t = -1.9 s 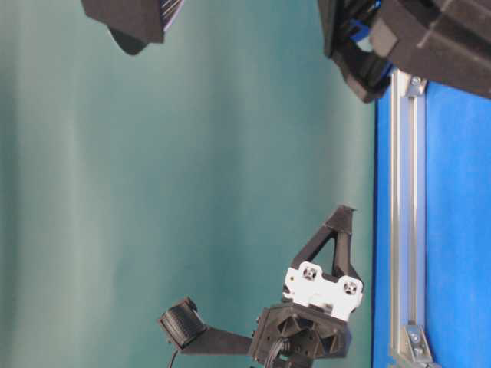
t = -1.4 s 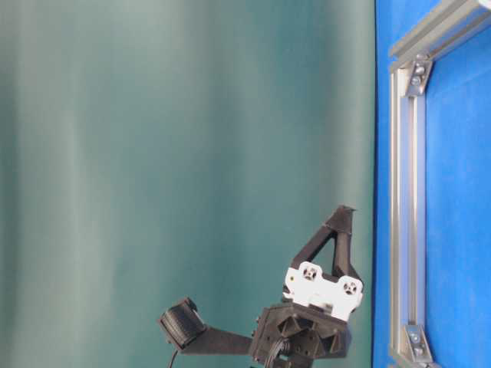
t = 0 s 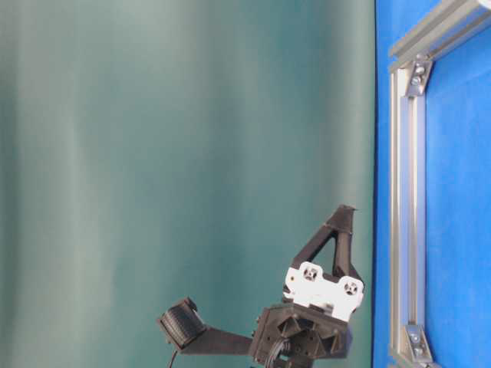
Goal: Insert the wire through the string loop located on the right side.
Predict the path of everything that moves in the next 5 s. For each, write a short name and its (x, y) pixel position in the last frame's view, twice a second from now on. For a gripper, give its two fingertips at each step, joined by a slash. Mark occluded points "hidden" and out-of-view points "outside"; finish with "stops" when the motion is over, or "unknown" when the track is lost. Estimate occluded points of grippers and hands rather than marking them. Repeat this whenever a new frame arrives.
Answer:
left gripper: (350, 207)/(347, 207) (350, 207)/(347, 207) (350, 207)/(347, 207) (351, 206)/(348, 206) (351, 206)/(348, 206) (351, 206)/(348, 206) (351, 206)/(348, 206) (358, 204)/(355, 204) (408, 225)/(404, 225) (460, 242)/(454, 242) (423, 101)/(417, 103)

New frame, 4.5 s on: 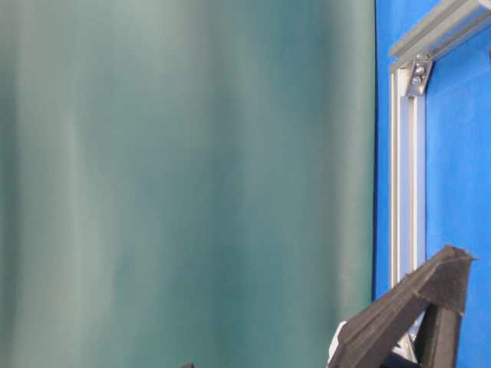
dark wire: (489, 54) (489, 58) (489, 58) (489, 57) (489, 54) (489, 51) (489, 51) (489, 51) (488, 55) (486, 88) (473, 246)
left gripper: (463, 251)/(457, 251) (423, 109)/(417, 111) (427, 19)/(415, 28) (445, 14)/(426, 36) (467, 26)/(458, 45) (489, 38)/(489, 55) outside outside outside outside outside

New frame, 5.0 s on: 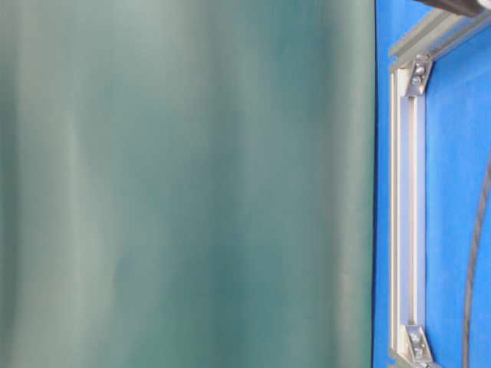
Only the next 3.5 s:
dark wire: (472, 257) (483, 312) hidden hidden hidden hidden hidden hidden
right gripper: (476, 12)/(489, 0) (476, 12)/(489, 0) (452, 11)/(464, 1) (420, 9)/(430, 1) (388, 8)/(395, 2) (365, 8)/(372, 3) (350, 8)/(357, 3) (350, 8)/(357, 3)

